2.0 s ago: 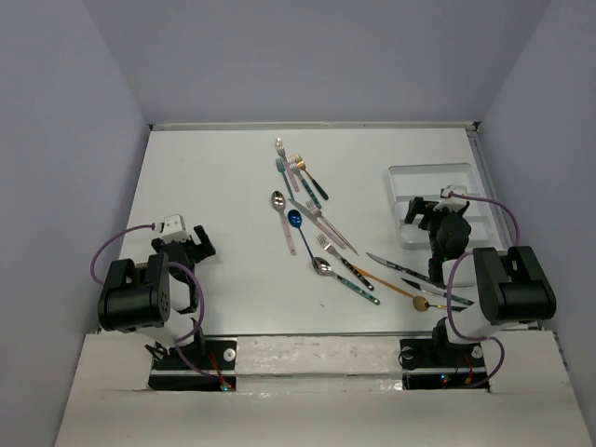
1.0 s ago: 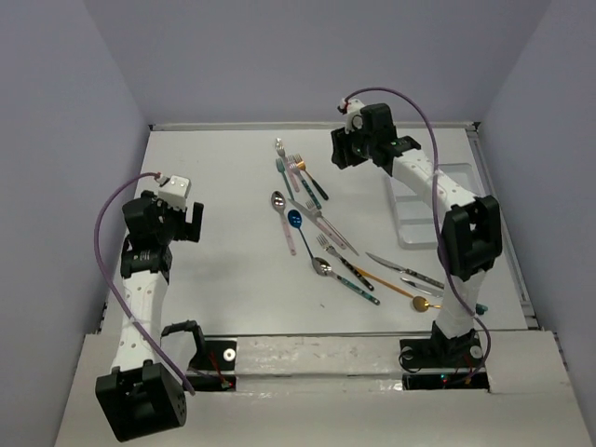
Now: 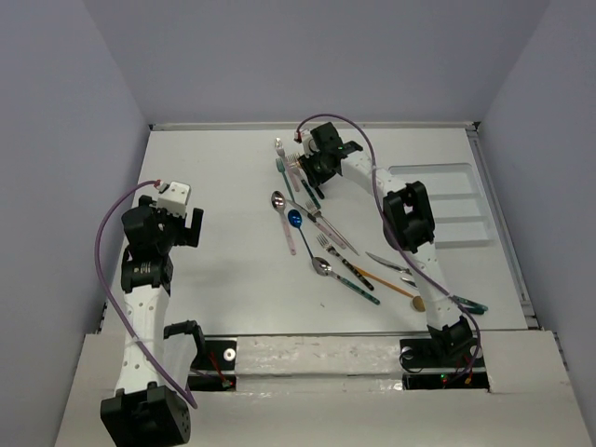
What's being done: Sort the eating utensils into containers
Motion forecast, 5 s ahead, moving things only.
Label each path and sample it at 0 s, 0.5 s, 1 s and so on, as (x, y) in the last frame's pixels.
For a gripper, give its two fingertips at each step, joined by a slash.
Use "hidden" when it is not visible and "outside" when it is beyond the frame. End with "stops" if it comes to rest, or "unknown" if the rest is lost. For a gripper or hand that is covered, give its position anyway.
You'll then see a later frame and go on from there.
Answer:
gold fork with dark handle: (310, 176) (313, 175) (333, 171) (392, 154) (430, 151) (435, 165) (432, 175) (429, 175) (425, 166) stops
white divided cutlery tray: (440, 205) (440, 205) (440, 205) (440, 205) (440, 205) (440, 205) (440, 205) (440, 204) (434, 196) stops
robot's right gripper: (309, 185)/(317, 180) (317, 181)/(317, 181) (330, 172)/(330, 171) (395, 148)/(396, 147) (437, 144)/(438, 143) (441, 176)/(441, 174) (443, 176)/(443, 174) (435, 175)/(436, 173) (430, 168)/(430, 166) (429, 168)/(432, 157) (423, 125)/(436, 111)

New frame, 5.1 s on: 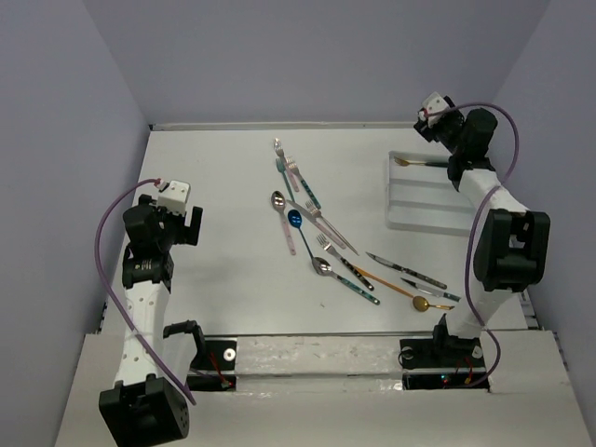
silver fork with green handle: (304, 183) (304, 183) (306, 182) (313, 178) (321, 160) hidden (427, 153) hidden (429, 171) stops
robot's left gripper: (162, 212)/(195, 220) (163, 216)/(196, 223) (163, 215)/(196, 223) (179, 206)/(210, 216) (195, 214)/(224, 228) (197, 216)/(225, 230) (197, 218)/(225, 232) (195, 219)/(224, 232) (195, 219)/(223, 232) stops
robot's right gripper: (415, 116)/(431, 102) (291, 129)/(302, 120) (304, 182)/(312, 177) (310, 180)/(312, 179) (319, 165)/(321, 163) (417, 127)/(419, 124) (426, 148)/(427, 145) (424, 165)/(425, 160) (416, 147)/(429, 123) (316, 139)/(329, 129) (320, 222)/(330, 217)

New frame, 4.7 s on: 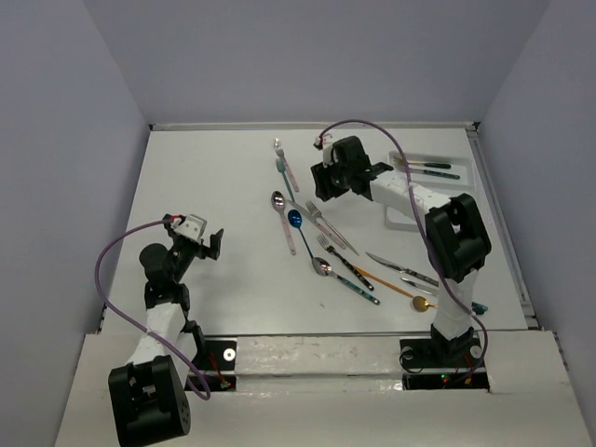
plain silver fork: (330, 224) (330, 224) (333, 222) (331, 183) (386, 156) hidden hidden (418, 178) stops
robot's left gripper: (193, 215)/(222, 228) (193, 215)/(222, 228) (193, 215)/(222, 228) (193, 215)/(222, 228) (192, 214)/(222, 228) (192, 214)/(222, 228) (193, 215)/(222, 228) (193, 215)/(222, 228) (195, 216)/(224, 230) (169, 206)/(201, 218) (166, 213)/(199, 224)
robot's right gripper: (315, 195)/(328, 188) (323, 221)/(332, 216) (330, 216)/(331, 216) (323, 189)/(323, 189) (381, 117)/(382, 117) (417, 149)/(417, 149) (419, 177)/(420, 164) (407, 140)/(421, 120) (321, 191)/(335, 181) (335, 259)/(350, 252) (341, 264)/(347, 262)

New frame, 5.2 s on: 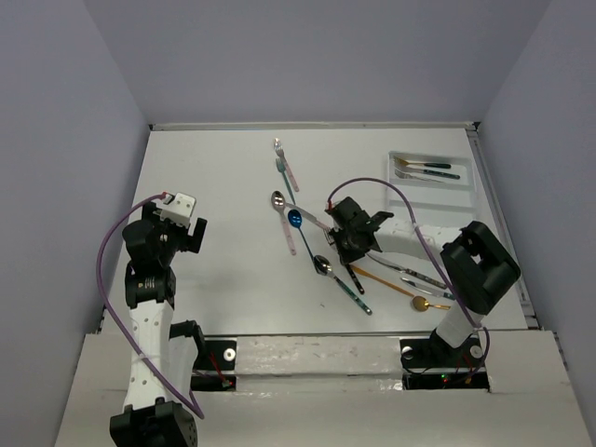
silver fork with black handle: (344, 261) (328, 217) hidden hidden hidden hidden (426, 167) stops
robot's left gripper: (165, 213)/(198, 224) (166, 217)/(199, 227) (166, 217)/(199, 228) (169, 220)/(201, 230) (169, 221)/(201, 230) (173, 213)/(203, 223) (214, 165)/(241, 176) (193, 193)/(223, 204) (191, 196)/(222, 207) stops
robot's right gripper: (343, 261)/(343, 260) (331, 229)/(332, 228) (400, 120)/(401, 118) (424, 139)/(425, 136) (426, 158)/(427, 154) (425, 157)/(431, 137) (373, 80)/(395, 69) (283, 178)/(296, 169) (290, 176)/(300, 169) (290, 178)/(299, 173) (305, 188)/(307, 187)

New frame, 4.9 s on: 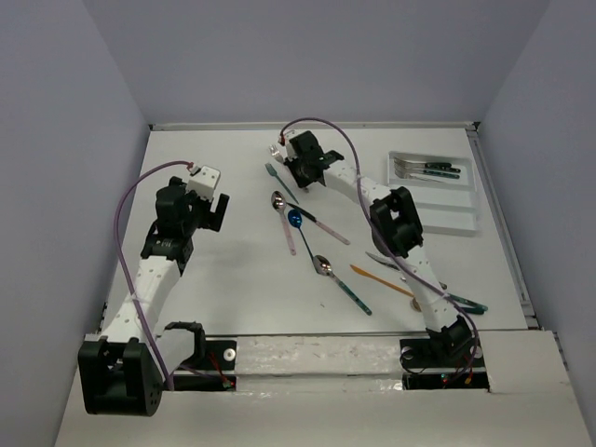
silver fork with pink handle: (289, 168) (323, 205) (321, 204) hidden hidden hidden hidden (425, 174) stops
robot's left gripper: (188, 196)/(219, 208) (187, 207)/(218, 219) (181, 206)/(213, 217) (182, 215)/(213, 226) (181, 215)/(212, 226) (181, 215)/(212, 226) (180, 214)/(211, 225) (179, 214)/(210, 225) (172, 221)/(204, 230) (166, 222)/(199, 229) (166, 223)/(198, 230)
robot's right gripper: (300, 183)/(302, 182) (327, 223)/(338, 216) (325, 206)/(326, 206) (346, 165)/(347, 163) (421, 162)/(421, 160) (426, 159)/(426, 158) (438, 168)/(441, 150) (396, 124)/(416, 103) (311, 236)/(330, 221) (335, 293)/(354, 282) (338, 288)/(346, 284)

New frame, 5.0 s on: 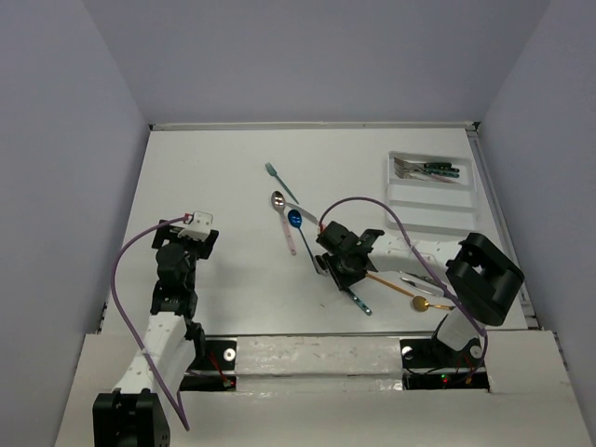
silver spoon with green handle: (341, 283) (340, 277) hidden hidden hidden (426, 192) stops
knife with pink handle: (319, 223) (319, 223) (319, 223) (319, 223) (319, 223) (319, 223) (319, 223) (319, 223) (319, 223) (323, 214) (352, 167)
robot's right gripper: (338, 288)/(345, 284) (341, 278)/(344, 276) (370, 170)/(371, 166) (439, 176)/(439, 172) (431, 192)/(430, 188) (424, 182)/(427, 160) (315, 149)/(328, 133) (310, 225)/(323, 213) (318, 226)/(326, 220) (327, 221)/(328, 220) (357, 165)/(358, 164)

